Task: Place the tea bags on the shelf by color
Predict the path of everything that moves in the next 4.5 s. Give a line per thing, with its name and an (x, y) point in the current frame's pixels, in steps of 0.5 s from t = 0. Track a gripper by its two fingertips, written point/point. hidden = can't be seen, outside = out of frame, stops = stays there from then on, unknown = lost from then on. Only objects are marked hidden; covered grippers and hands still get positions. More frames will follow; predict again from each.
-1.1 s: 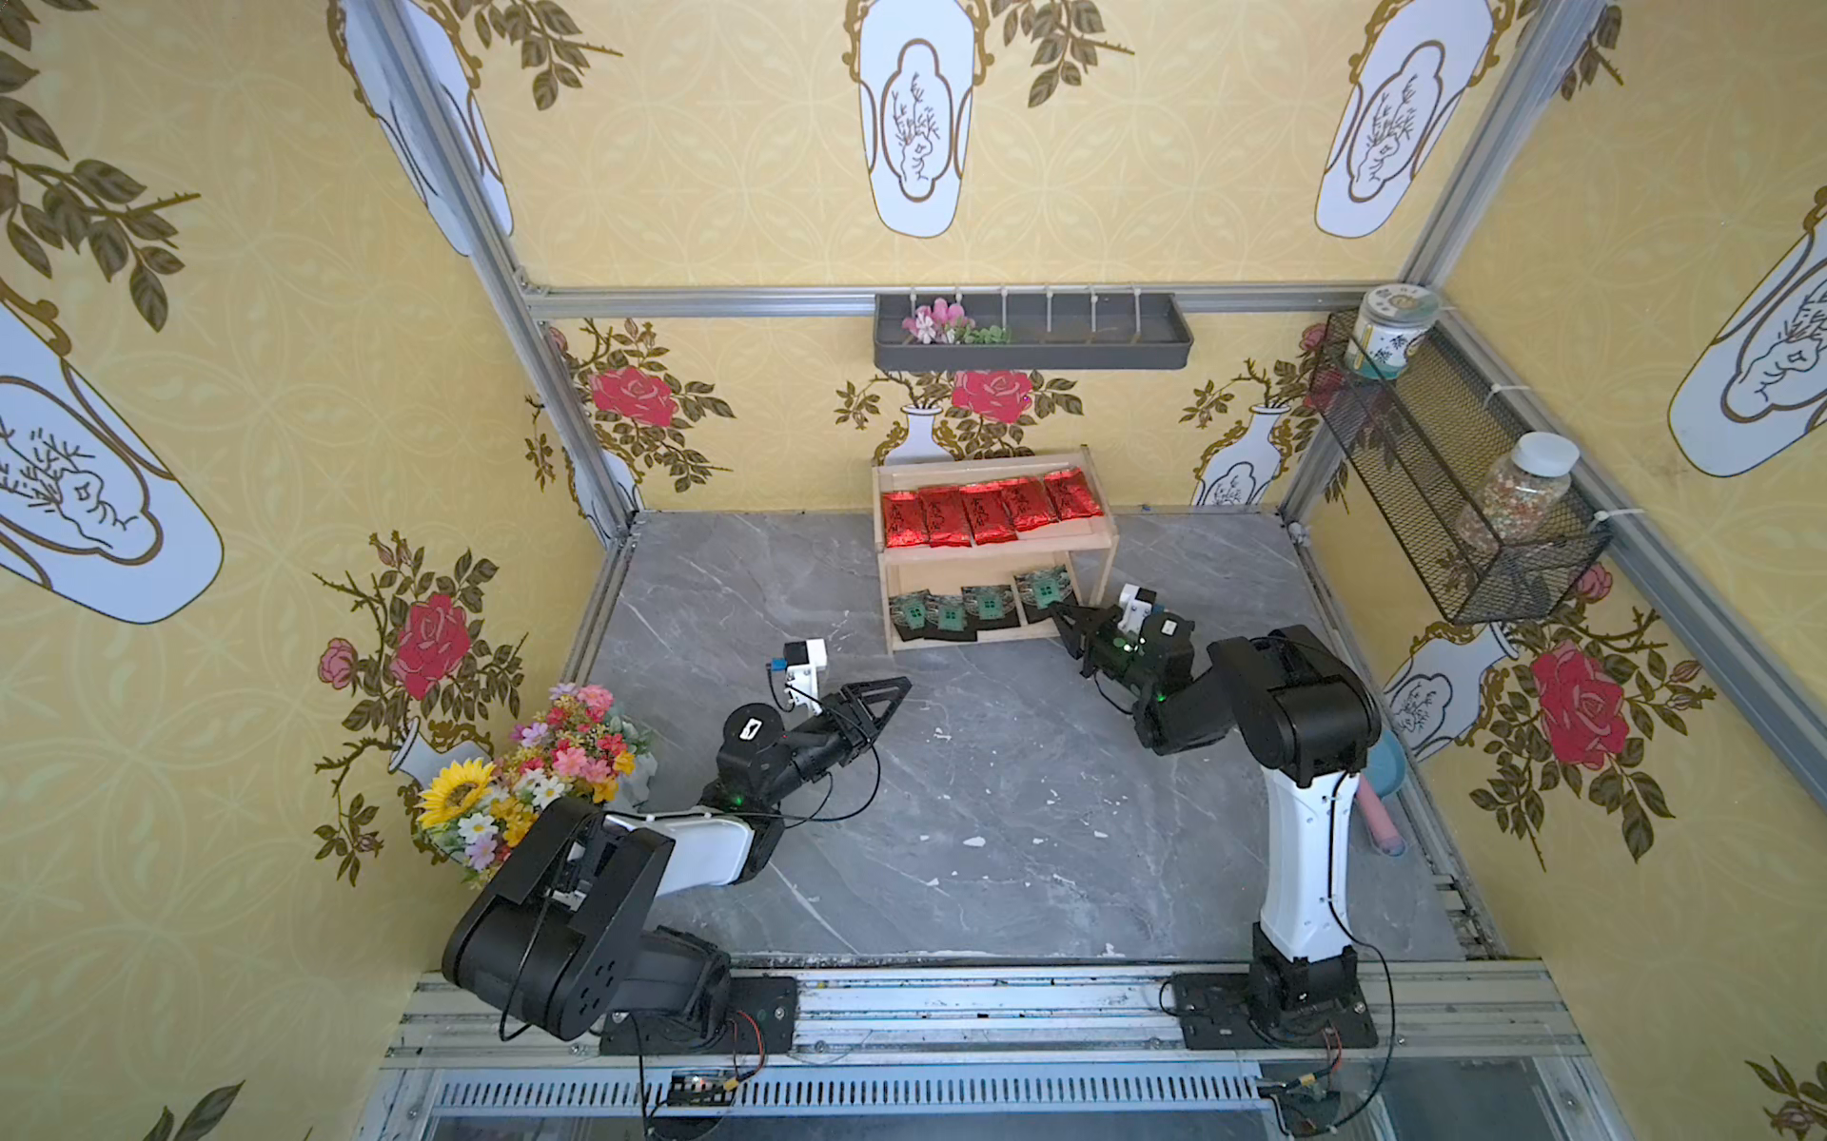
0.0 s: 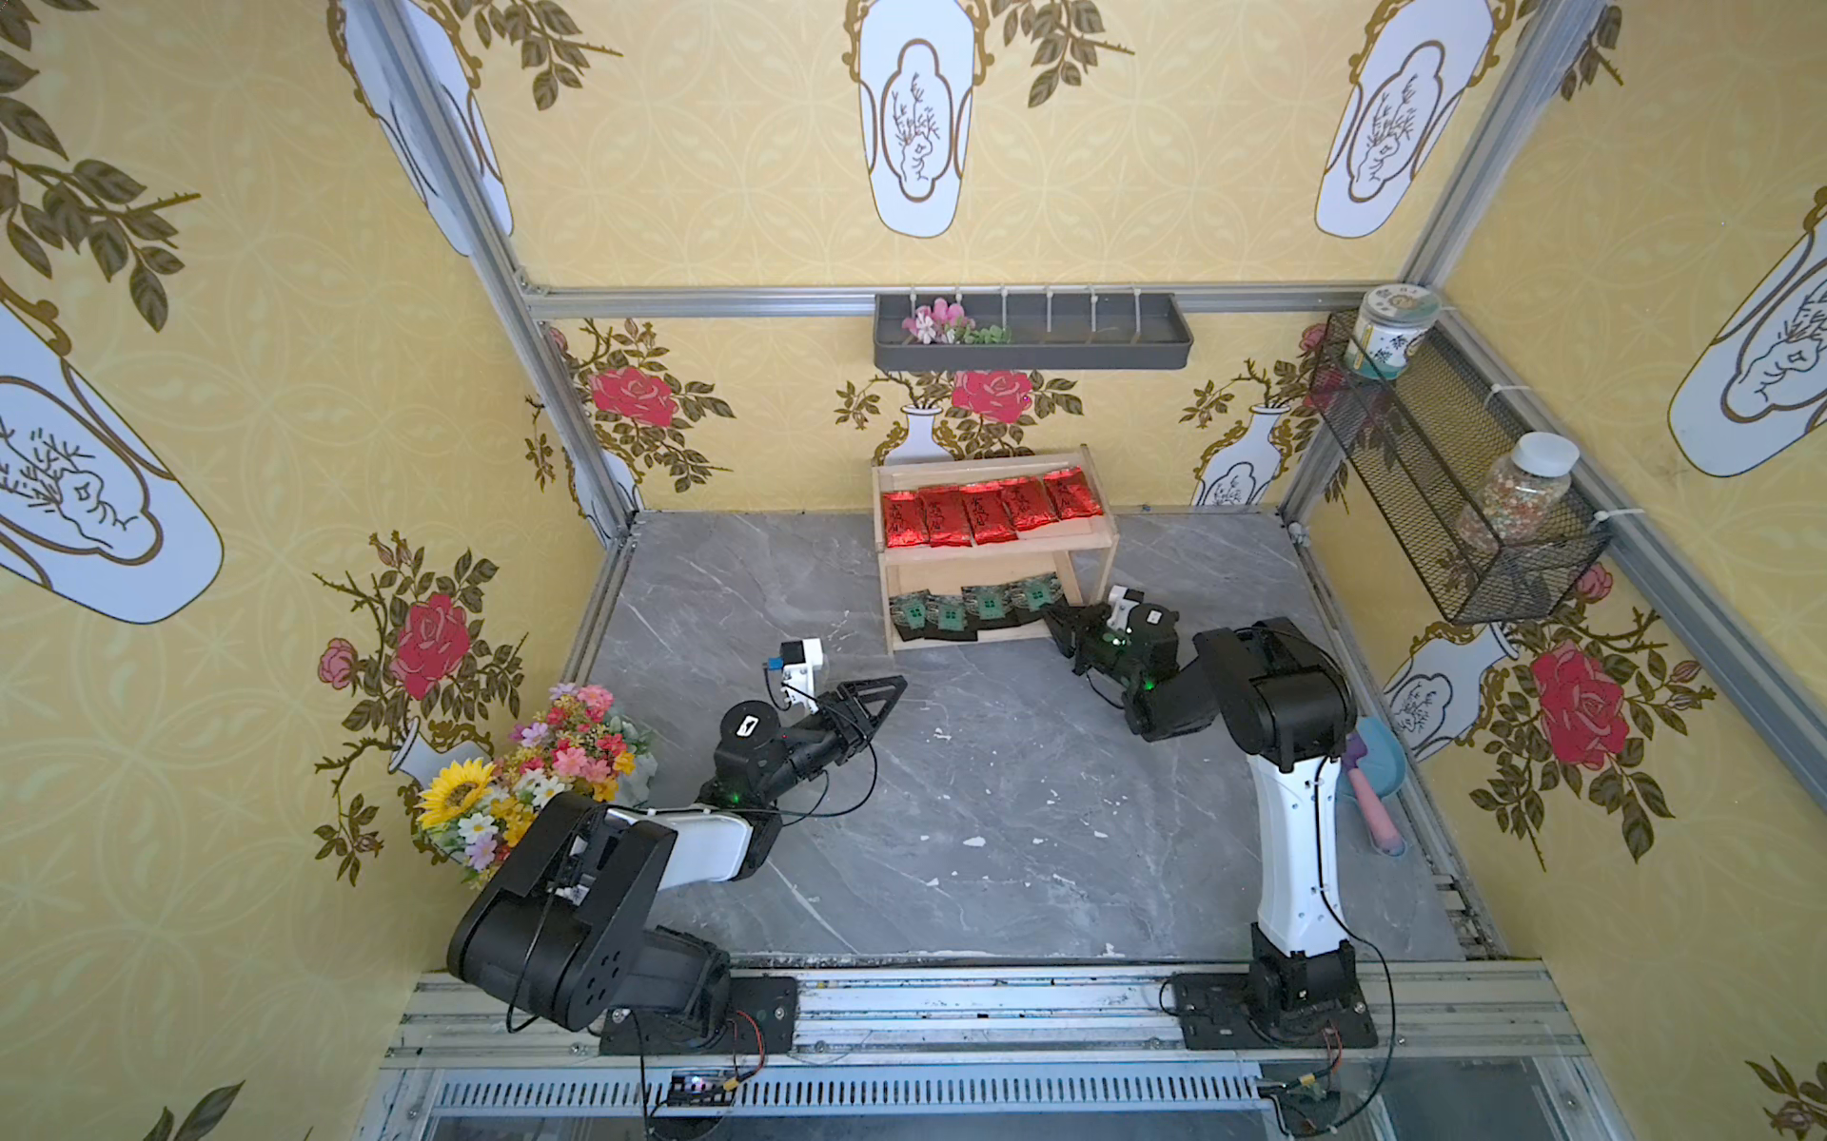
robot's left gripper: (892, 690)/(902, 681) (887, 688)/(897, 679) (882, 682)/(892, 673) (881, 679)/(890, 671) (793, 653)/(826, 634) (715, 672)/(779, 663) (714, 683)/(776, 677) (727, 680)/(796, 680) (689, 695)/(757, 682) (676, 708)/(746, 698)
robot's right gripper: (1046, 605)/(1046, 608) (1047, 597)/(1048, 611) (1046, 592)/(1054, 618) (1035, 610)/(1055, 637) (1075, 659)/(1118, 673) (1124, 691)/(1185, 688) (1157, 704)/(1217, 703) (1167, 693)/(1230, 694) stops

